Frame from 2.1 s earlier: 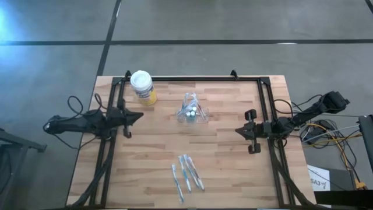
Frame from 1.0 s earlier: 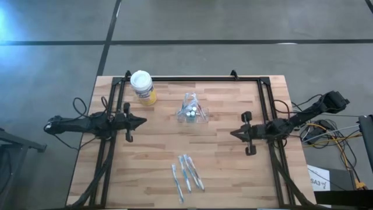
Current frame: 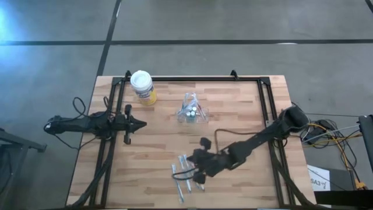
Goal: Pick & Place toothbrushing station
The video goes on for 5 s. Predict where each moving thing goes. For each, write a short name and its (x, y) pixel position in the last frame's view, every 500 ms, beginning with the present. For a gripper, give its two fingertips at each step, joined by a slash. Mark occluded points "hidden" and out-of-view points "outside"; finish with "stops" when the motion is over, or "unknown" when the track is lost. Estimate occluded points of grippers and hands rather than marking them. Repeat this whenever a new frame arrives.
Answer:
light blue and white toothbrush: (177, 183) (177, 183) (177, 183) (177, 183) (178, 183) (172, 179) (165, 175) (168, 164) (175, 153) (197, 132) (226, 130)
teal and white toothbrush: (191, 171) (191, 171) (191, 171) (191, 171) (191, 171) (191, 165) stops
pink and white toothbrush: (196, 173) (196, 173) (196, 173) (196, 173) (196, 173) (201, 169) stops
robot's right gripper: (187, 158)/(187, 158) (176, 170)/(178, 167) (168, 178)/(172, 173) (172, 178)/(176, 173) (173, 176)/(176, 171) (168, 175)/(168, 174) (154, 173)/(154, 172) (162, 168)/(162, 167) (171, 157)/(171, 156) (200, 134)/(200, 133) (228, 129)/(228, 128)

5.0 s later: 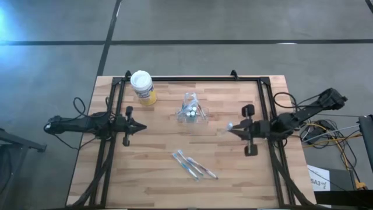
light blue and white toothbrush: (226, 130) (231, 129) (235, 128) (235, 128) (227, 126) (213, 130) (202, 133) (197, 132) (197, 129) stops
robot's left gripper: (146, 128)/(146, 128) (146, 127)/(146, 128) (146, 127)/(146, 128) (147, 127)/(147, 128) (146, 121)/(146, 122) (148, 122)/(147, 124) (157, 119)/(156, 127) (174, 120)/(174, 129) (191, 124)/(191, 133) (197, 123)/(197, 133) (199, 121)/(199, 130)
robot's right gripper: (228, 129)/(228, 128) (237, 129)/(237, 129) (240, 129)/(240, 128) (239, 129)/(239, 129) (230, 126)/(230, 126) (212, 135)/(212, 134) (202, 133)/(202, 133) (197, 133)/(197, 133) (197, 129)/(197, 129) (196, 127)/(196, 126) (196, 126)/(196, 125)

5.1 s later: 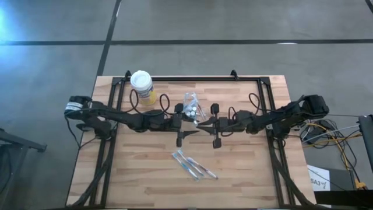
light blue and white toothbrush: (196, 126) (193, 126) (193, 127) (194, 127) (193, 127) (182, 123) (164, 119) (146, 117) (140, 118) stops
robot's left gripper: (199, 120)/(199, 130) (199, 123)/(199, 128) (198, 123)/(198, 130) (198, 123)/(197, 130) (197, 127)/(197, 128) (193, 123)/(193, 124) (166, 116)/(166, 117) (149, 118)/(149, 119) (142, 117)/(142, 118) stops
robot's right gripper: (196, 126)/(196, 125) (191, 127)/(191, 126) (193, 125)/(193, 125) (193, 125)/(193, 125) (193, 126)/(193, 125) (195, 128)/(195, 121) (208, 128)/(208, 123) (225, 124)/(225, 124) (232, 123)/(232, 123) stops

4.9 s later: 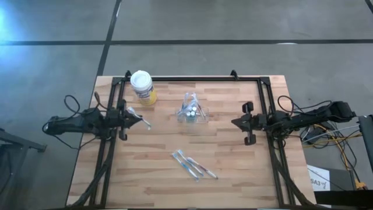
light blue and white toothbrush: (139, 118) (142, 113) (158, 109) (173, 105) (178, 107) (182, 107) stops
robot's left gripper: (142, 118)/(142, 119) (145, 113)/(145, 114) (163, 107)/(163, 108) (174, 102)/(174, 103) (181, 104)/(181, 105) (184, 107)/(184, 108) (184, 108)/(184, 109) (183, 107)/(184, 112) (180, 104)/(183, 112) (169, 102)/(171, 108) (157, 104)/(157, 104)

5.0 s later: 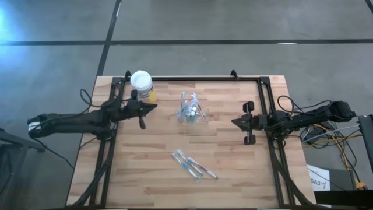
robot's left gripper: (157, 104)/(157, 104) (150, 106)/(150, 107) (146, 106)/(146, 106) (147, 107)/(147, 108) (147, 109)/(148, 110) (148, 110)/(148, 110) (148, 110)/(148, 111) (148, 110)/(148, 111) (148, 111)/(148, 112) stops
robot's right gripper: (232, 121)/(232, 121) (232, 121)/(232, 121) (232, 121)/(232, 121) (232, 121)/(232, 121) (232, 121)/(232, 121) (230, 120)/(230, 120) (210, 131)/(210, 131) (207, 147)/(207, 147) (203, 170)/(204, 164) (207, 173)/(209, 164) (209, 167)/(210, 164)

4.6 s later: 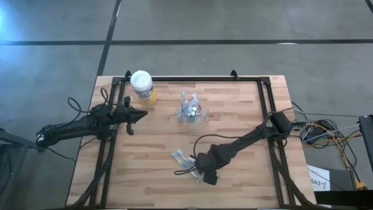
pink and white toothbrush: (203, 168) (203, 159) (199, 150) (194, 136) (190, 128) (187, 127) (186, 126) stops
robot's left gripper: (148, 113)/(148, 114) (148, 113)/(148, 114) (148, 113)/(149, 114) (149, 120)/(149, 120) (157, 114)/(156, 120) (172, 118)/(170, 126) (186, 125)/(184, 133) (190, 125)/(188, 131) (189, 127)/(189, 128) stops
robot's right gripper: (208, 172)/(210, 164) (210, 165)/(210, 164) (202, 153)/(202, 153) (193, 134)/(193, 133) (189, 129)/(189, 128) (186, 126)/(186, 126) (184, 126)/(185, 125) stops

